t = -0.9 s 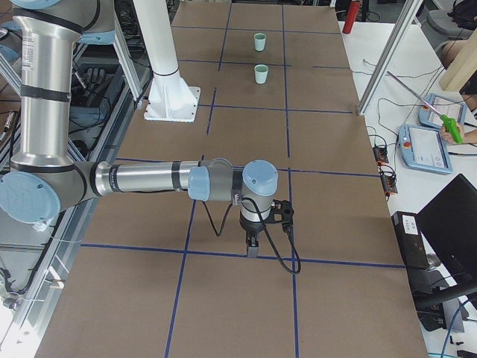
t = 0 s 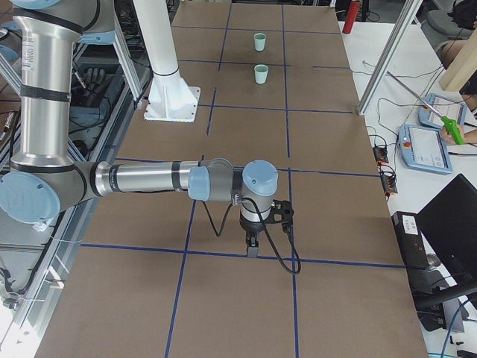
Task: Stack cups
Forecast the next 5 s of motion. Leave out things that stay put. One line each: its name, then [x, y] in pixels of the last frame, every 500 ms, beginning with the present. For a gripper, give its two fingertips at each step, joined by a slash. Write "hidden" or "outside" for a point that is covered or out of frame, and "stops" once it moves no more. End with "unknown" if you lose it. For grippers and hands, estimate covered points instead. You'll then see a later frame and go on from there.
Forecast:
light green cup: [259, 42] [259, 42] [259, 42] [259, 42] [259, 42] [260, 41] [261, 38] [262, 35] [264, 34] [264, 44] [264, 57]
right gripper: outside outside [265, 24]/[265, 21] [261, 33]/[261, 30] [259, 39]/[259, 36] [260, 37]/[260, 35] [261, 33]/[261, 32] [262, 31]/[262, 29] [263, 30]/[264, 27] [263, 40]/[264, 38] [263, 51]/[264, 49]

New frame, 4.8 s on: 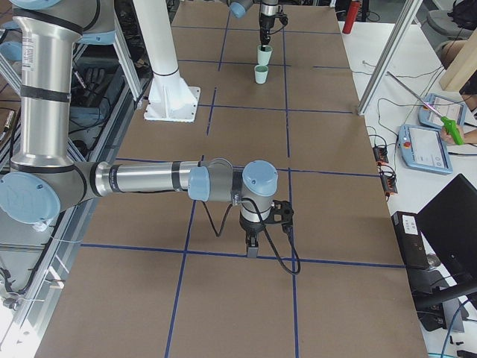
light green cup: [264, 54] [263, 61] [262, 67] [262, 71] stops
right gripper: [263, 51]/[264, 48] [263, 53]/[264, 51] [262, 55]/[263, 53] [262, 56]/[264, 54] [271, 47]/[271, 45] [279, 24]/[278, 22] outside outside outside outside outside

